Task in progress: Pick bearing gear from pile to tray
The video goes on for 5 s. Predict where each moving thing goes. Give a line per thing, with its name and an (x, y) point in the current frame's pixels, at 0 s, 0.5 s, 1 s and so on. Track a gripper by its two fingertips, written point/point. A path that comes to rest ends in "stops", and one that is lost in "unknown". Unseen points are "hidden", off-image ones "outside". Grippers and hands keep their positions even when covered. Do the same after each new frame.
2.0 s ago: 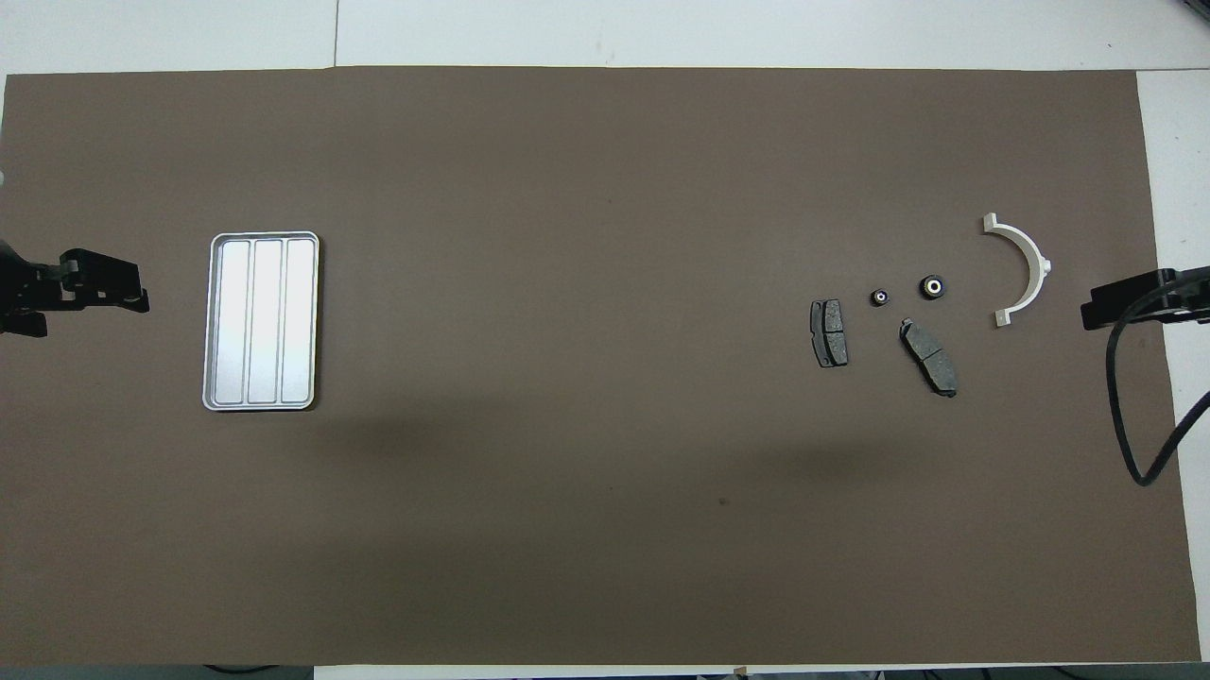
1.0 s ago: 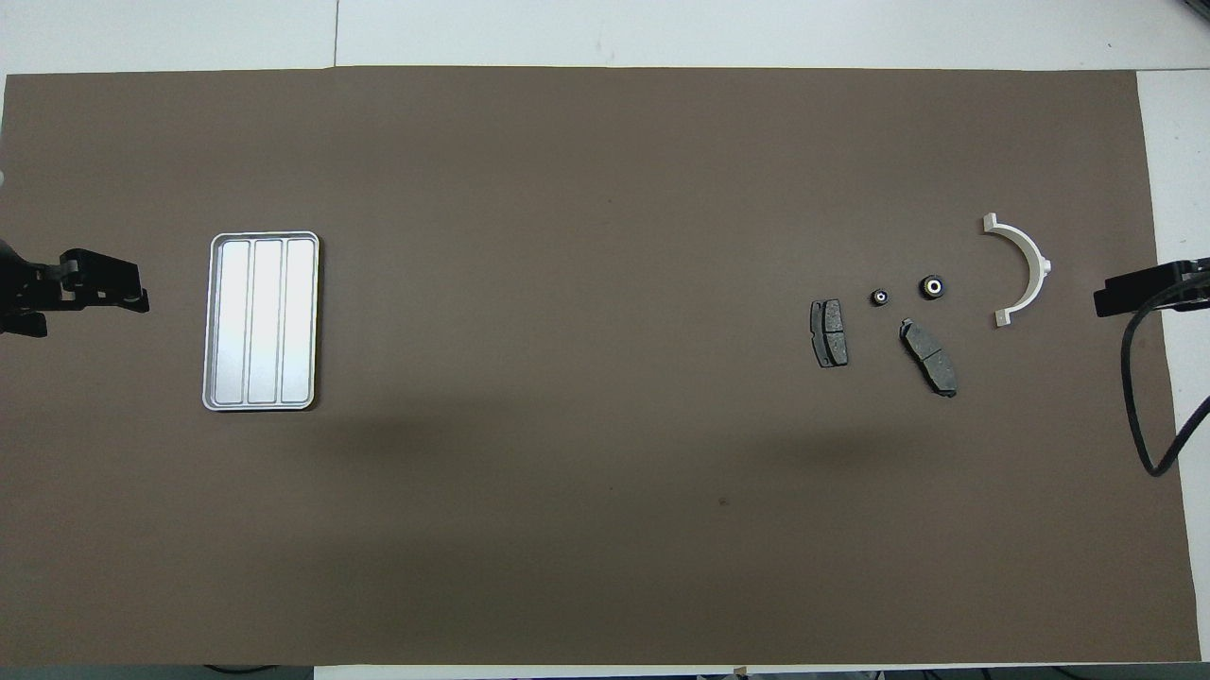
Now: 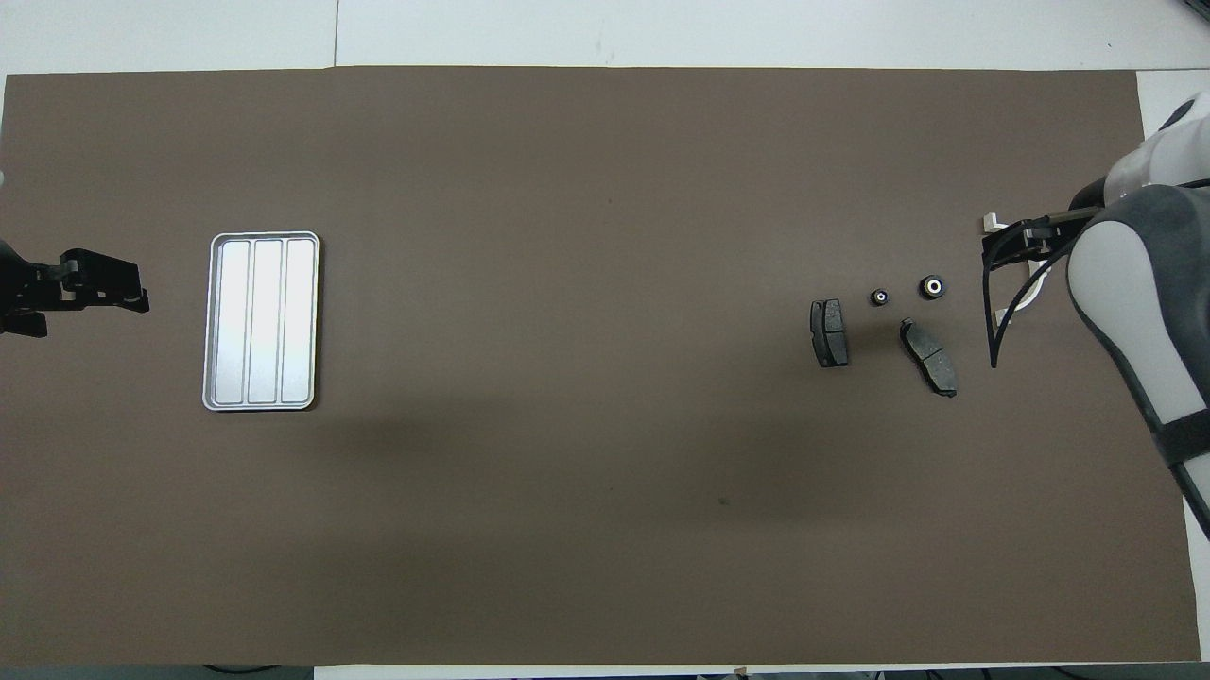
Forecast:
robot's right gripper: (1068, 253)/(988, 261) (1019, 256)/(947, 264) (970, 260)/(905, 268) (957, 261)/(894, 271) (960, 267)/(899, 276) (964, 281)/(902, 290) (965, 285)/(916, 292) (948, 286)/(925, 290) (938, 272)/(913, 276) (852, 252)/(822, 255) (683, 324)/(654, 327)

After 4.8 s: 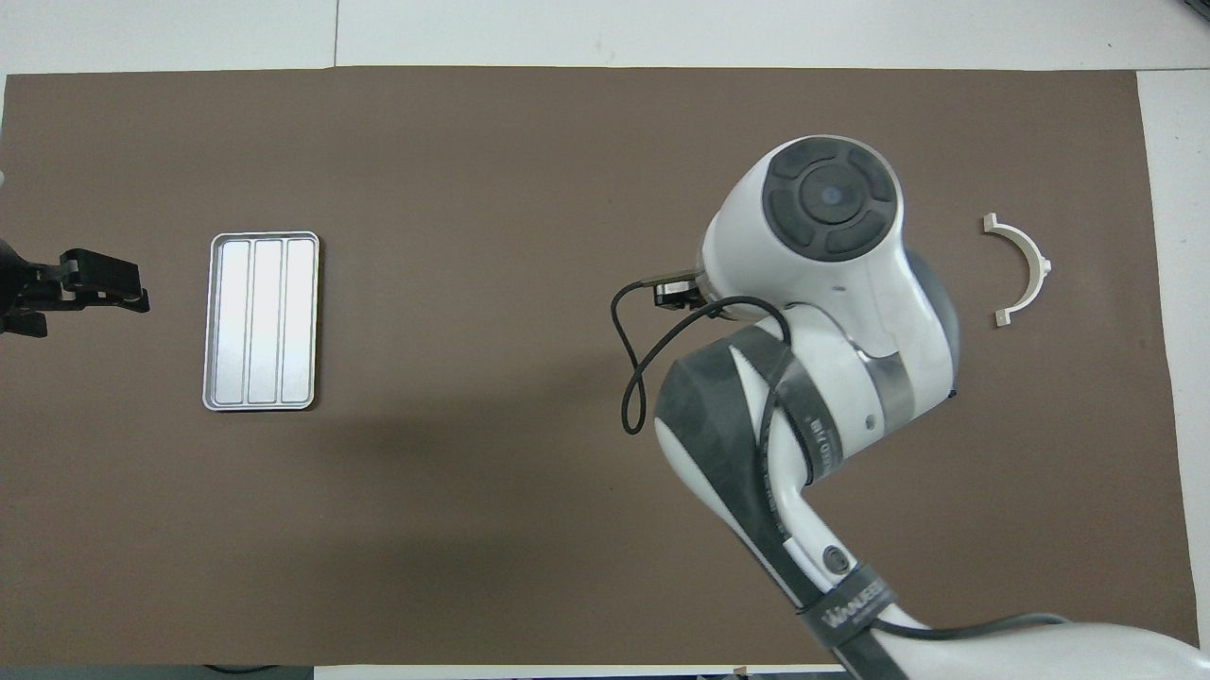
robot's left gripper: (135, 299)/(38, 323) (135, 299)/(38, 323) (135, 299)/(38, 323) (135, 299)/(38, 323) (135, 299)/(38, 323) (135, 299)/(38, 323) (135, 299)/(38, 323) (150, 299)/(53, 322) (257, 293)/(166, 323) (445, 282)/(371, 313) (584, 322)/(520, 351)
robot's right gripper: (721, 300)/(691, 303) (665, 347)/(638, 351) (642, 361)/(616, 366) (632, 364)/(608, 369) (632, 365)/(608, 370) (635, 370)/(611, 375) (645, 368)/(601, 376) (698, 336)/(633, 347) (838, 266)/(772, 285) (887, 275)/(823, 292) (908, 275)/(846, 294)

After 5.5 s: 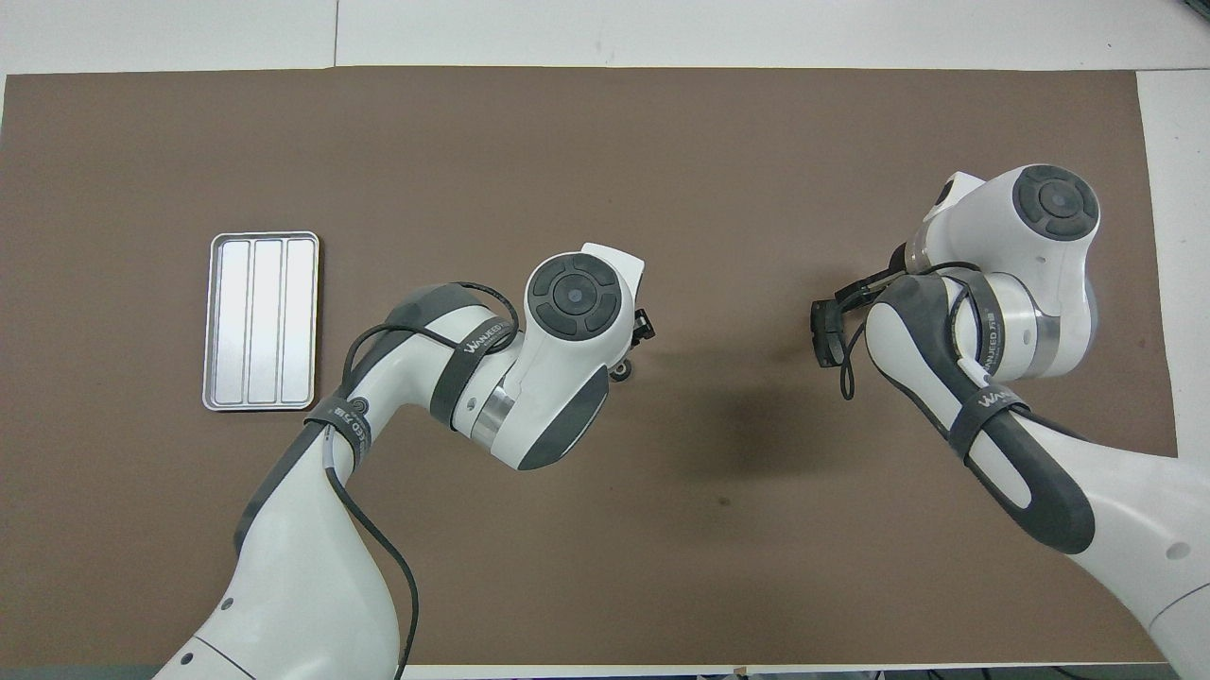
larger black bearing gear: (620, 368) hidden hidden hidden hidden hidden (303, 314) (270, 314) (266, 328) (265, 339) (265, 340)
robot's left gripper: (622, 338)/(561, 368) (642, 351)/(584, 380) (640, 348)/(585, 377) (628, 356)/(601, 371) (614, 352)/(593, 364) (495, 299)/(472, 312) (314, 302)/(289, 312) (271, 307)/(246, 314) (266, 322)/(242, 329) (272, 329)/(248, 336) (278, 328)/(242, 339)
robot's right gripper: (907, 281)/(847, 301) (912, 287)/(858, 306) (894, 294)/(866, 304) (887, 295)/(872, 300) (849, 276)/(833, 281) (777, 285)/(759, 288) (658, 355)/(640, 357) (621, 379)/(604, 380) (610, 384)/(593, 385) (607, 380)/(591, 381) (628, 373)/(573, 377)

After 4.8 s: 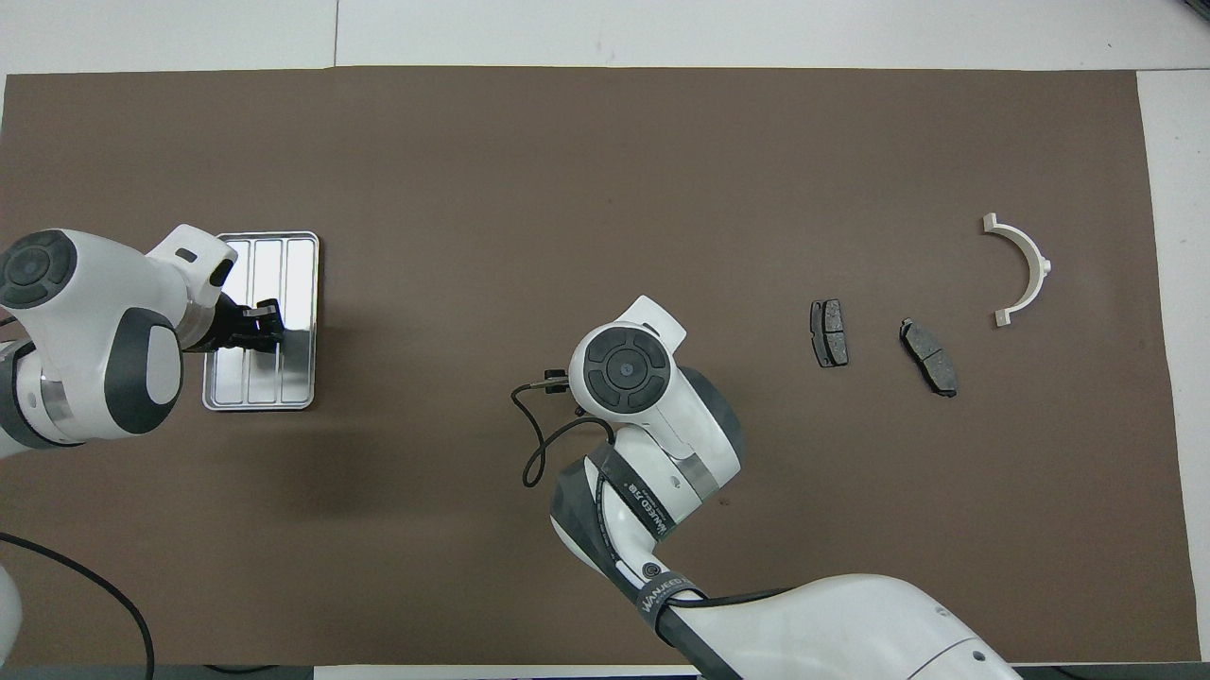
robot's left gripper: (274, 330)/(248, 338) (281, 311)/(217, 331) (330, 285)/(263, 310) (474, 298)/(412, 333) (598, 340)/(539, 375) (609, 347)/(557, 378) (622, 363)/(570, 393) (617, 368)/(573, 395) (605, 374)/(585, 386) (585, 376)/(571, 385) (445, 312)/(430, 322)
robot's right gripper: (622, 377)/(581, 380) (653, 343)/(584, 344) (766, 281)/(691, 283) (913, 264)/(835, 275) (1030, 283)/(942, 293) (1092, 301)/(997, 307) (1118, 302)/(1019, 308) (1135, 301)/(1035, 305) (1155, 302)/(1054, 305) (1169, 313)/(1065, 316) (1187, 314)/(1081, 316)

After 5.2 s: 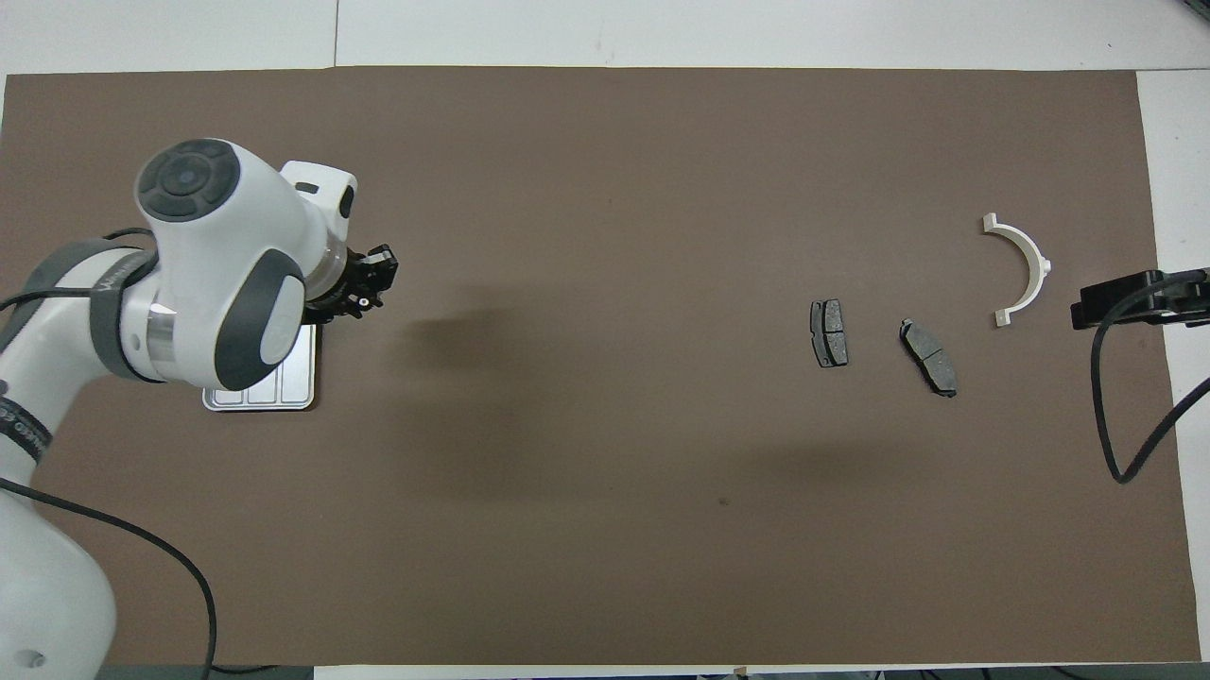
robot's left gripper: (378, 298)/(362, 307) (266, 288)/(249, 296) (254, 281)/(238, 288) (250, 280)/(235, 286) (260, 277)/(228, 291) (260, 269)/(197, 297) (195, 301)/(117, 335) (151, 339)/(66, 375) (156, 333)/(70, 367) (161, 326)/(75, 360) (160, 322)/(74, 355)

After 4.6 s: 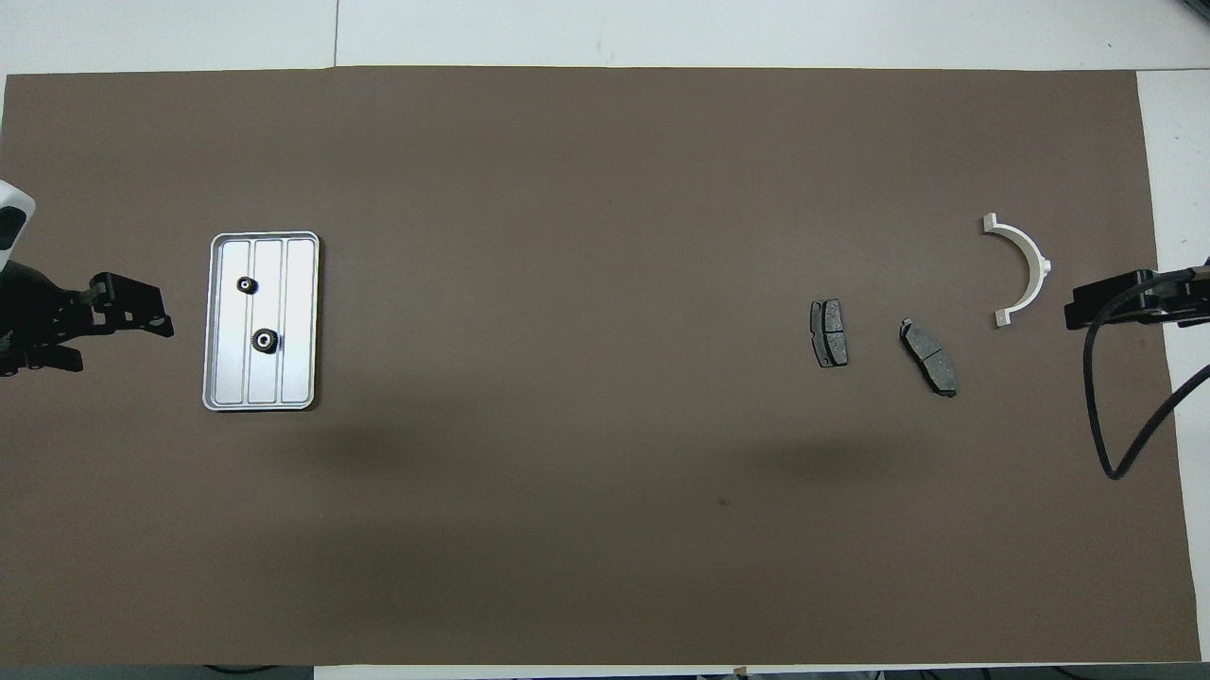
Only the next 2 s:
robot's left gripper: (161, 325)/(75, 359) (155, 316)/(66, 348) (150, 304)/(55, 334) stops

